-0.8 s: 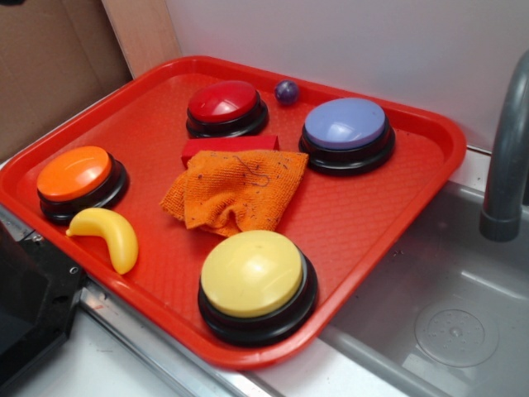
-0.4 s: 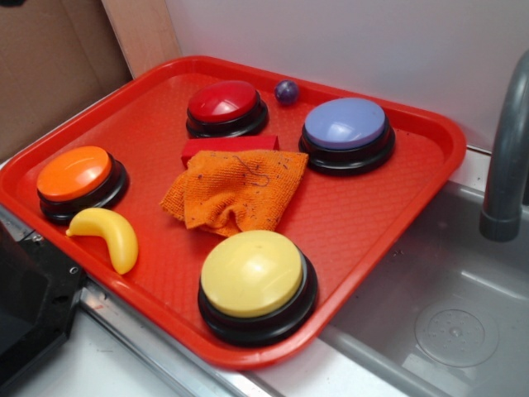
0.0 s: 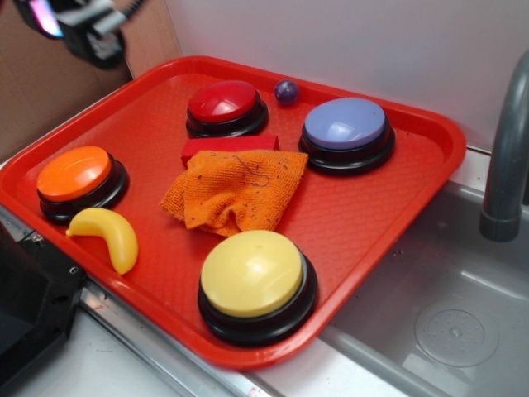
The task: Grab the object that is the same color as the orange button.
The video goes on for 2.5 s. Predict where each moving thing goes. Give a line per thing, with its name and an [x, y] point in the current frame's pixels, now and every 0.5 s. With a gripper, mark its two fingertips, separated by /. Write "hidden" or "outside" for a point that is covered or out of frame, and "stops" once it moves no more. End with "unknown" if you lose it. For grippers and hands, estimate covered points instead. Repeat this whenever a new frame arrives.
orange cloth: [236, 190] [236, 191] [236, 192] [242, 191] [234, 187] [218, 167]
robot's right gripper: [70, 41]/[112, 60] [187, 142]/[245, 161] [206, 196]/[269, 208] [222, 195]/[273, 200] [221, 188]/[252, 193] [209, 165]/[226, 171]

